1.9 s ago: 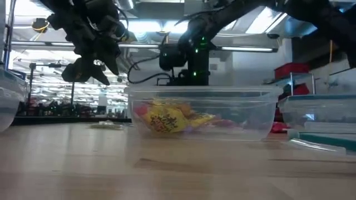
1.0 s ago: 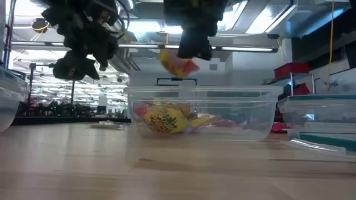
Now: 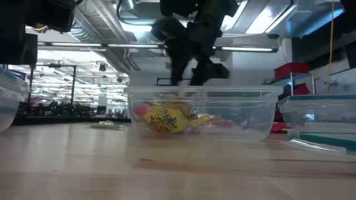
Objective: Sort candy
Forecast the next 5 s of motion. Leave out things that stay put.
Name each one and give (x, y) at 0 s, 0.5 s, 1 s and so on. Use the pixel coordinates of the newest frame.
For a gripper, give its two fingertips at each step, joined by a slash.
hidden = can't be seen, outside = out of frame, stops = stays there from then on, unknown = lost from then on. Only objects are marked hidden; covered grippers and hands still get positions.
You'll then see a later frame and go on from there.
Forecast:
clear plastic container: (204, 113) (194, 113) (189, 113) stops
clear lid with teal seal: (334, 144) (334, 144) (334, 144) (334, 144) (334, 144) (334, 144) (334, 144) (334, 144) (334, 144) (331, 144) (325, 144)
yellow Sour Patch packet: (162, 118) (154, 118) stops
yellow and red candy packet: (171, 107) (165, 111) (161, 109) (166, 107) (169, 108) stops
left gripper: (11, 66)/(31, 63) (64, 73)/(73, 57) (66, 72)/(74, 56) (59, 71)/(66, 54) (57, 73)/(62, 56) (63, 77)/(71, 64) (96, 82)/(106, 71) (98, 82)/(102, 70) (95, 84)/(101, 73) (98, 85)/(106, 75) (100, 84)/(108, 74)
right gripper: (174, 86)/(192, 91) (171, 99)/(181, 97) (157, 84)/(163, 81) (156, 96)/(165, 95) (164, 56)/(168, 54) (197, 50)/(201, 49) (217, 42)/(221, 40) outside outside outside outside

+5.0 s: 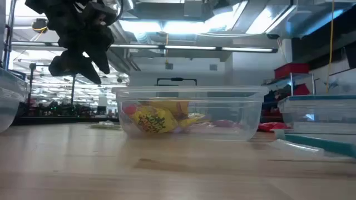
clear lid with teal seal: (325, 144) (325, 143) (325, 144) (328, 146) (329, 146) (334, 146) (324, 78) (279, 31) (216, 21) (203, 28) (198, 26)
left gripper: (100, 84)/(108, 74) (100, 84)/(108, 74) (100, 84)/(108, 73) (100, 84)/(108, 73) (99, 84)/(107, 73) (97, 83)/(106, 72) (102, 78)/(110, 65) (111, 79)/(118, 67) (120, 85)/(126, 78) (128, 96)/(137, 85) (133, 93)/(145, 77)
right gripper: outside outside outside outside outside outside outside outside (190, 22)/(205, 21) (188, 29)/(206, 29) outside

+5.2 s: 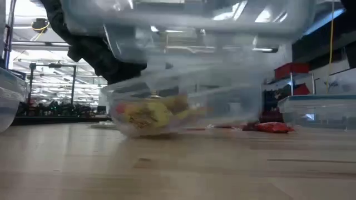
clear plastic container: (184, 102) (185, 111) (208, 113) (211, 114) (214, 113) (216, 113) stops
clear lid with teal seal: (192, 19) (175, 47) (206, 34) (208, 40) (233, 64) (234, 115) (228, 160) stops
yellow Sour Patch packet: (144, 115) (149, 117) (168, 120) (170, 121) (177, 118) (182, 117) (184, 117) stops
yellow and red candy packet: (169, 105) (166, 110) (184, 112) (186, 111) (189, 111) (191, 112) stops
left gripper: (135, 89)/(147, 69) (133, 86)/(144, 77) (141, 75)/(151, 62) (142, 63)/(146, 51) (115, 68)/(123, 54) (110, 61)/(114, 47) (113, 47)/(112, 32) (122, 29)/(123, 17) (110, 60)/(116, 53) (107, 66)/(113, 60) (107, 66)/(113, 61)
right gripper: outside (175, 17)/(192, 17) (198, 18)/(214, 18) (212, 10)/(227, 12) (239, 11)/(255, 12) outside outside (192, 15)/(209, 14) (161, 74)/(169, 75) (156, 112)/(165, 113) (154, 115)/(163, 115)

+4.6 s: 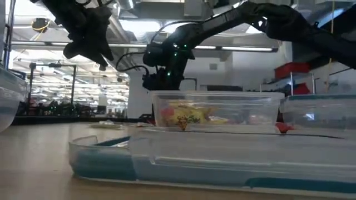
yellow Sour Patch packet: (184, 117) (187, 117) (191, 117) (194, 117) (194, 117) (194, 117) (195, 117) (198, 117) (201, 117) stops
red candy packet: (163, 123) (159, 123) (156, 122) (152, 122) (149, 115) (145, 108) (141, 104) (133, 113) (126, 123) (127, 116) (128, 108)
right gripper: (156, 119)/(166, 119) (153, 114)/(162, 114) (150, 110)/(159, 109) (147, 106)/(155, 103) (144, 105)/(151, 103) (140, 105)/(147, 103) (136, 105)/(144, 102) (131, 106)/(148, 98) (127, 108)/(152, 93) (129, 106)/(147, 96) (130, 104)/(142, 99)

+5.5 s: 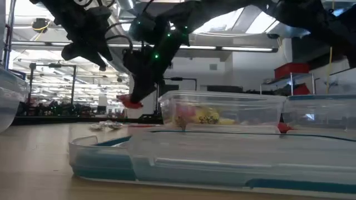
red candy packet: (130, 101) (165, 88) (206, 80) (243, 99) (246, 122) (246, 122) (246, 122) (247, 122) stops
red candy packet: hidden hidden hidden hidden hidden hidden hidden hidden (219, 105) (220, 90) (226, 108)
right gripper: (132, 103)/(137, 102) (170, 86)/(175, 85) (213, 75)/(218, 74) (247, 92)/(252, 91) (244, 99)/(250, 97) (239, 108)/(250, 107) (229, 117)/(243, 117) (220, 121)/(231, 121) (221, 104)/(227, 104) (227, 90)/(232, 88) (227, 95)/(234, 94)

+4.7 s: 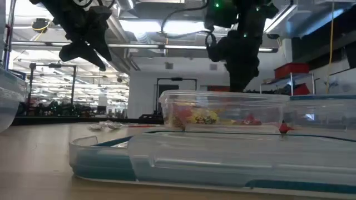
red candy packet: (224, 97) (227, 116) stops
right gripper: (233, 98)/(239, 97) (223, 92)/(231, 92) (238, 97)/(247, 96) (231, 118)/(244, 118) (234, 123)/(244, 123) (225, 113)/(238, 113) (235, 123)/(246, 123) (234, 120)/(245, 120) (237, 112)/(246, 112) (239, 110)/(248, 109) (236, 123)/(248, 123)

